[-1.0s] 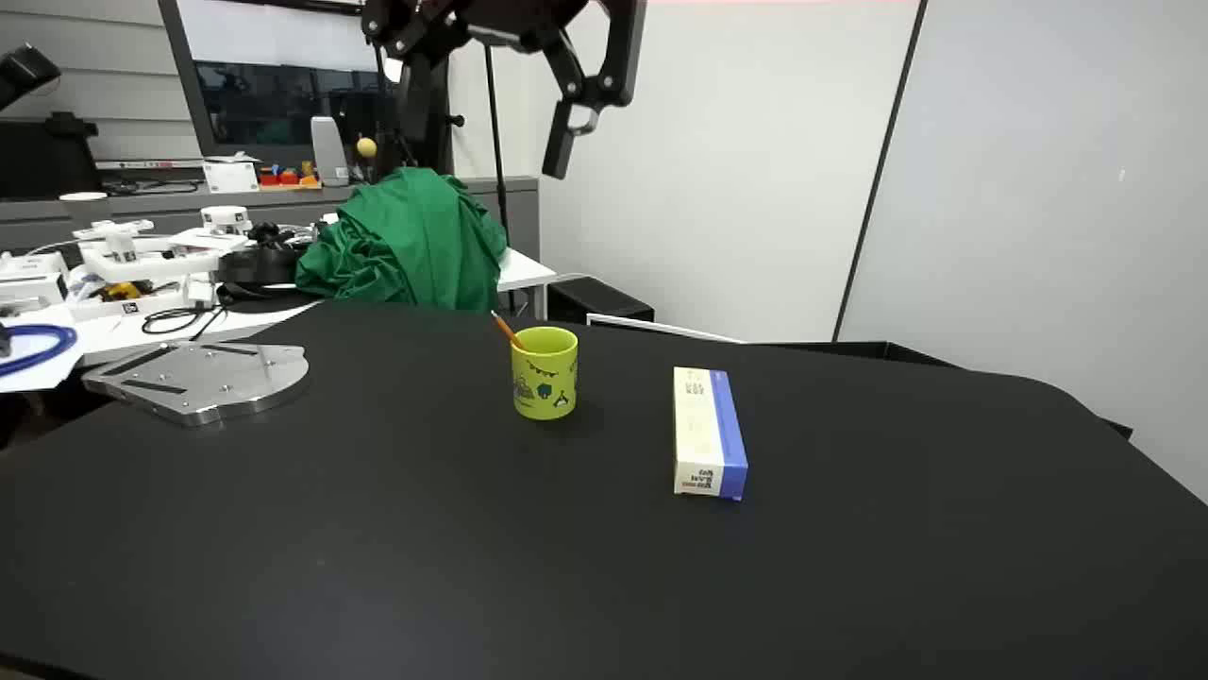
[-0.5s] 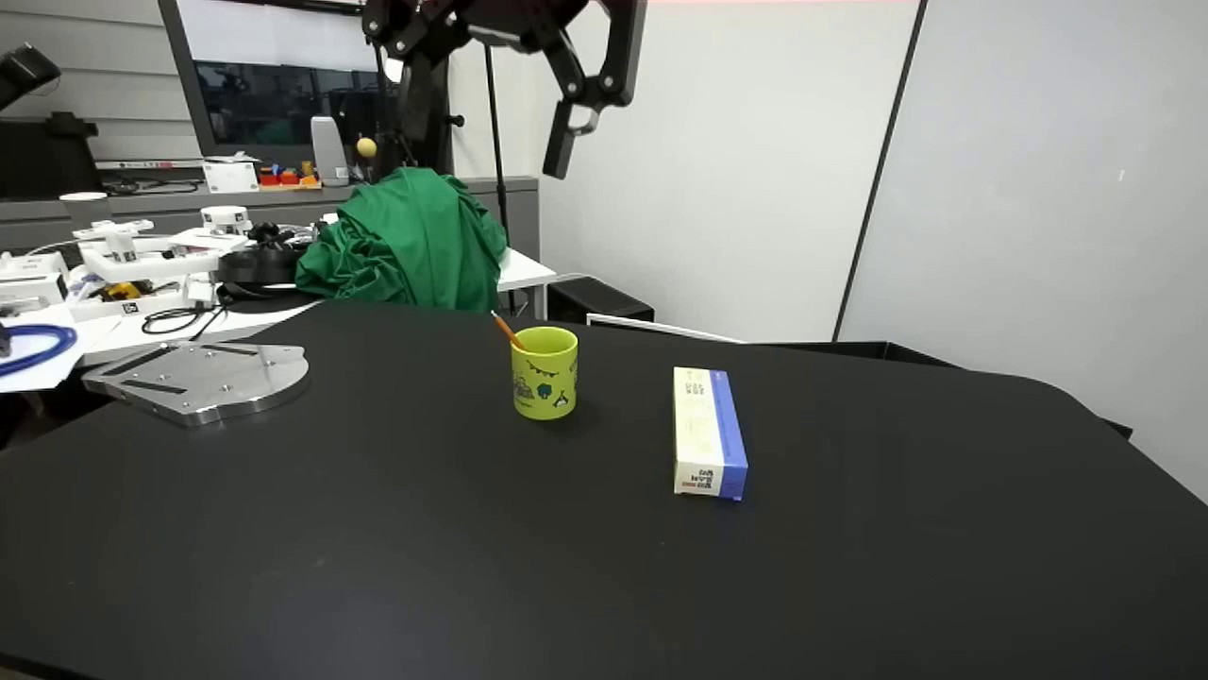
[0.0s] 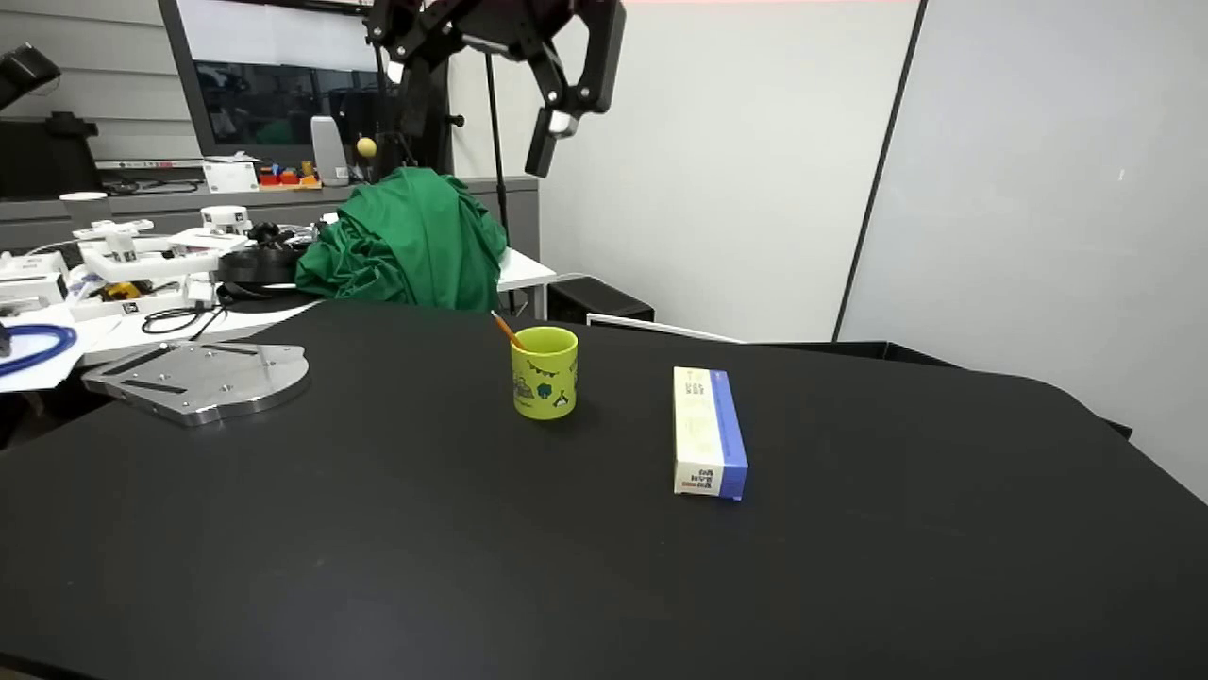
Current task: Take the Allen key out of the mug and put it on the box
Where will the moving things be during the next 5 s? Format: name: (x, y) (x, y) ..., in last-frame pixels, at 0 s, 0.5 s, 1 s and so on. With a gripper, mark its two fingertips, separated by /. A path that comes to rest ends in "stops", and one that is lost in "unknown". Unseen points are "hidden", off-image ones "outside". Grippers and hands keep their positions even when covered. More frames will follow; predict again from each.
orange Allen key: (525, 355) (525, 355) (525, 355) (525, 355) (525, 356) (526, 356) (526, 357) (525, 356) (521, 344) (507, 300) (525, 271)
gripper: (533, 172)/(416, 135) (481, 176)/(411, 147) (502, 242)/(459, 221) (504, 291)/(485, 269) (499, 306)/(492, 287) (501, 330)/(499, 312) (490, 339)/(490, 325) (481, 338)/(481, 333) (478, 324)/(478, 323) (457, 265)/(457, 264) (455, 206)/(455, 204)

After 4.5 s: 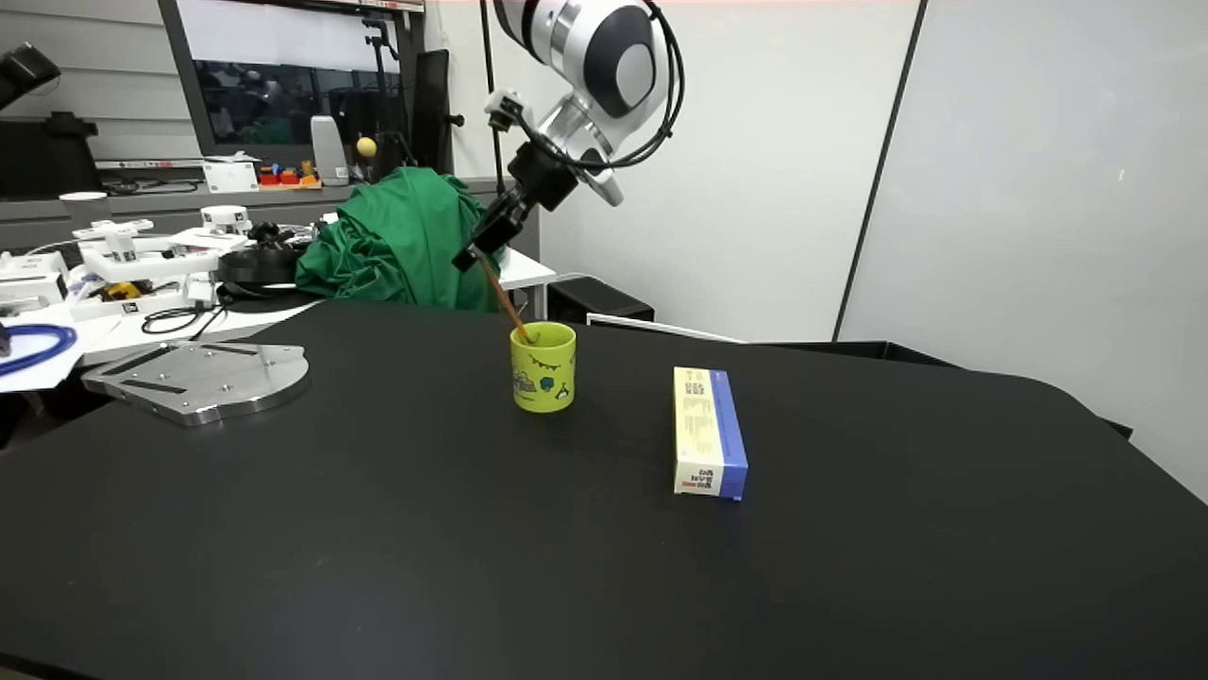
orange Allen key: (506, 302) (524, 273) (542, 244) (597, 257) (661, 285) (692, 322) (697, 360) (696, 385) (693, 397) (690, 407) (687, 414)
gripper: (458, 270)/(458, 269) (454, 208)/(454, 207) (493, 214)/(491, 212) (564, 252)/(560, 250) (648, 296)/(643, 295) (694, 341)/(689, 339) (694, 381)/(688, 380) (693, 411)/(687, 410) (690, 412)/(685, 411) (696, 424)/(677, 418) (714, 421)/(656, 403)

